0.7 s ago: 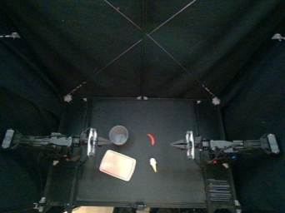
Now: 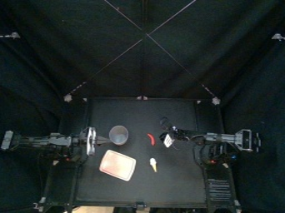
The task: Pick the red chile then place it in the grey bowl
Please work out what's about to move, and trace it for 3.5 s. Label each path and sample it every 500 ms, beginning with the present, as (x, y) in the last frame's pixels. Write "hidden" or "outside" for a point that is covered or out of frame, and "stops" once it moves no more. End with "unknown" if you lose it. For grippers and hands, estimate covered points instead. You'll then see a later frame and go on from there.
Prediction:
robot's right gripper: (159, 138) (152, 140) (151, 137) (152, 138) (149, 139) (147, 146) (148, 145) (150, 142)

